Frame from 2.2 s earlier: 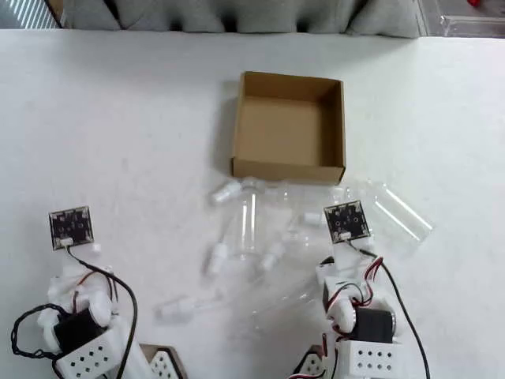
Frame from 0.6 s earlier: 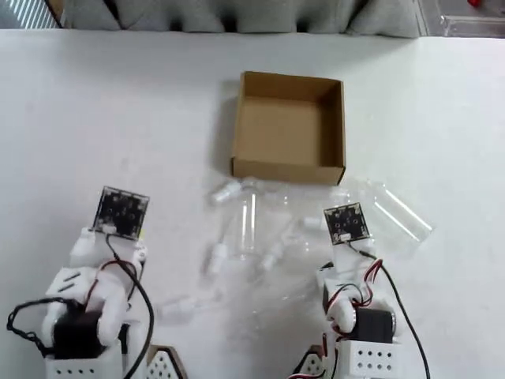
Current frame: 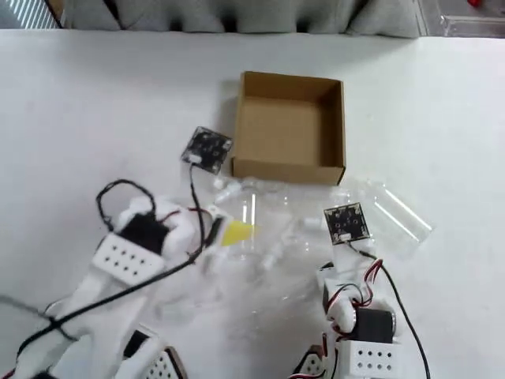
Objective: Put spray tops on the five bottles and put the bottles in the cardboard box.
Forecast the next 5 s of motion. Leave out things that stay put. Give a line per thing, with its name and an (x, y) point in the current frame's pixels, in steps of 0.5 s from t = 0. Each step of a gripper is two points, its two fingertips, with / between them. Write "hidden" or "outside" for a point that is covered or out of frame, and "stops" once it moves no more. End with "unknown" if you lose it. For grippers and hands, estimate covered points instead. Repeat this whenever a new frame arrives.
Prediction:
clear plastic bottle: (249, 221) (247, 221) (238, 220) (223, 208) (148, 200) (75, 197) (67, 194) (65, 193) (64, 191) (64, 191) (68, 188)
white spray top: (218, 256) (215, 255) (201, 250) (194, 248) stops
left gripper: (224, 221)/(255, 227) (230, 206)/(264, 212) (226, 201)/(262, 208) (213, 189)/(247, 193) (135, 179)/(170, 176) (60, 178)/(94, 168) (51, 177)/(83, 167) (49, 175)/(80, 163) (47, 172)/(77, 161) (47, 172)/(77, 160) (50, 170)/(82, 159)
right gripper: (327, 265)/(335, 261) (327, 265)/(335, 261) (327, 265)/(335, 261) (327, 265)/(335, 261) (333, 254)/(342, 251) (336, 228)/(346, 224) (299, 223)/(308, 208) (235, 235)/(239, 205) (218, 210)/(215, 179) (217, 198)/(214, 179) (225, 185)/(226, 172)

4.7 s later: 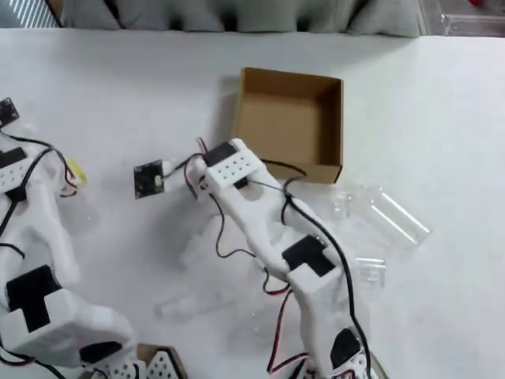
clear plastic bottle: (64, 191) (70, 187) (89, 175) (128, 170) (169, 191) (198, 205) (208, 206) (193, 189) stops
white spray top: hidden hidden hidden hidden (336, 144) (276, 128) (249, 145) (232, 138) (240, 125) (227, 130) (215, 136)
clear plastic bottle: (311, 203) (312, 204) (313, 213) (313, 223) (313, 223) (313, 223) hidden hidden hidden hidden hidden
left gripper: (47, 172)/(77, 160) (53, 168)/(86, 158) (73, 157)/(110, 150) (111, 153)/(153, 150) (152, 172)/(195, 176) (185, 182)/(225, 193) (196, 182)/(234, 197) (179, 164)/(219, 176) stops
right gripper: (218, 194)/(216, 181) (231, 178)/(233, 166) (264, 168)/(273, 158) (316, 151)/(331, 145) (316, 111)/(330, 104) (260, 98)/(271, 89) (220, 114)/(230, 107) (204, 110)/(215, 103) (208, 91)/(219, 84) (198, 102)/(209, 96) (189, 113)/(199, 107)

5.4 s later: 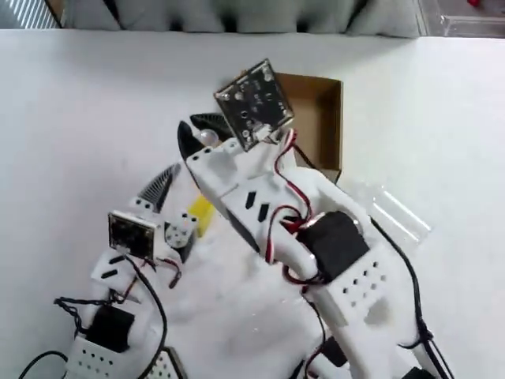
brown cardboard box: (286, 127) (286, 127) (286, 127) (286, 127) (286, 127) (286, 127) (286, 127) (269, 135) (251, 144) (239, 161) (236, 170)
clear plastic bottle: (192, 189) (191, 188) (190, 187) (188, 186) (187, 186) (183, 183) (178, 181) (176, 180) (174, 179) (172, 177) (169, 174)
white spray top: (205, 141) (201, 133) (196, 133) (191, 134) (186, 136) (180, 134) (174, 131) (170, 131) (166, 130) (164, 129) (155, 126)
left gripper: (179, 164)/(219, 177) (179, 164)/(218, 176) (177, 164)/(216, 174) (175, 163)/(214, 172) (172, 162)/(212, 170) (167, 161)/(208, 168) (162, 160)/(203, 166) (159, 160)/(200, 165) (156, 159)/(197, 163) (153, 158)/(195, 161) (149, 156)/(191, 158)
right gripper: (181, 122)/(191, 117) (183, 108)/(236, 79) (200, 110)/(250, 83) (222, 115)/(257, 97) (243, 120)/(263, 112) (284, 124)/(305, 119) (330, 129)/(357, 125) (311, 135)/(334, 130) (292, 142)/(311, 135) (285, 156)/(300, 152) (284, 163)/(297, 161)

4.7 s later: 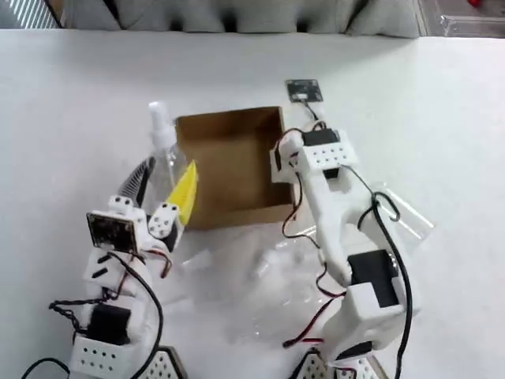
clear plastic bottle: (171, 176) (167, 173) (166, 171) (163, 159) (175, 144) (181, 150) (204, 163) (198, 177) (202, 178) (198, 164) (189, 144)
white spray top: (163, 128) (151, 124) (145, 122) (138, 103) (153, 84) (152, 88) (179, 101) (165, 137) (164, 152) (162, 131) (166, 98)
left gripper: (152, 157)/(194, 160) (148, 156)/(189, 156) (146, 154)/(187, 152) (140, 141)/(182, 140) (157, 127)/(194, 120) (162, 130)/(197, 123) (180, 143)/(225, 139) (168, 163)/(219, 161) (168, 167)/(219, 165) (171, 148)/(215, 147) (169, 128)/(207, 126)
right gripper: (282, 161)/(296, 159) (285, 164)/(298, 162) (290, 177)/(309, 174) (279, 203)/(293, 197) (246, 177)/(254, 174) (206, 201)/(211, 197) (186, 218)/(193, 212) (196, 216)/(204, 211) (208, 211)/(215, 206) (227, 202)/(234, 199) (235, 198)/(241, 196)

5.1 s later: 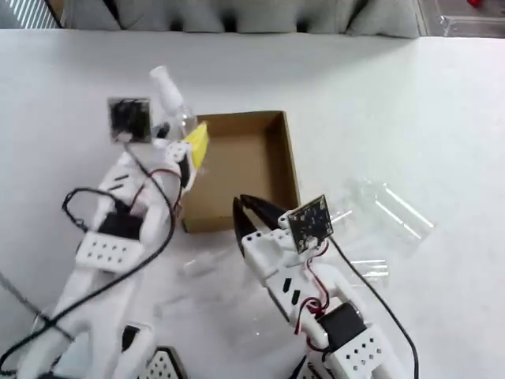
clear plastic bottle: (186, 140) (198, 126) (204, 127) (205, 126) (206, 125) (205, 127) (205, 129) stops
white spray top: (167, 90) (186, 77) (193, 79) (194, 80) (195, 80) (197, 86) (198, 93) stops
left gripper: (167, 124)/(205, 122) (181, 111)/(216, 107) (187, 113)/(220, 110) (188, 112)/(221, 108) (189, 111)/(222, 106) (188, 113)/(227, 111) (186, 116)/(232, 118) (183, 118)/(232, 121) (176, 129)/(226, 131) (157, 157)/(210, 159) (125, 192)/(180, 190)
right gripper: (235, 198)/(241, 196) (235, 198)/(241, 196) (235, 198)/(241, 196) (235, 198)/(241, 196) (235, 198)/(241, 196) (235, 198)/(241, 196) (235, 198)/(241, 196) (235, 198)/(241, 196) (235, 198)/(241, 196) (243, 196)/(250, 194) (263, 189)/(271, 188)

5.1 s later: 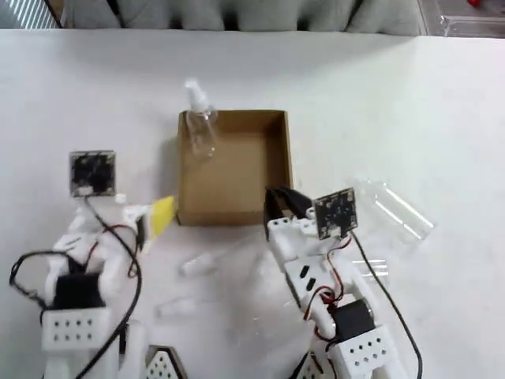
clear plastic bottle: (316, 231) (316, 231) (316, 231) (316, 231) (316, 231) (316, 230) (319, 226) (302, 221) (240, 224) (199, 235) hidden
left gripper: (118, 199)/(174, 197) (98, 235)/(143, 227) (108, 249)/(128, 245) (113, 253)/(126, 250) (114, 253)/(126, 250) (114, 253)/(126, 250) (112, 254)/(124, 250) (87, 251)/(100, 247) (61, 247)/(74, 241) outside outside
right gripper: (267, 188)/(275, 186) (300, 193)/(308, 192) (317, 234)/(332, 215) (320, 249)/(323, 213) (316, 247)/(313, 211) (315, 243)/(309, 212) (317, 241)/(313, 210) (294, 237)/(300, 206) (225, 239)/(244, 209) (165, 250)/(187, 223) (137, 251)/(159, 226)

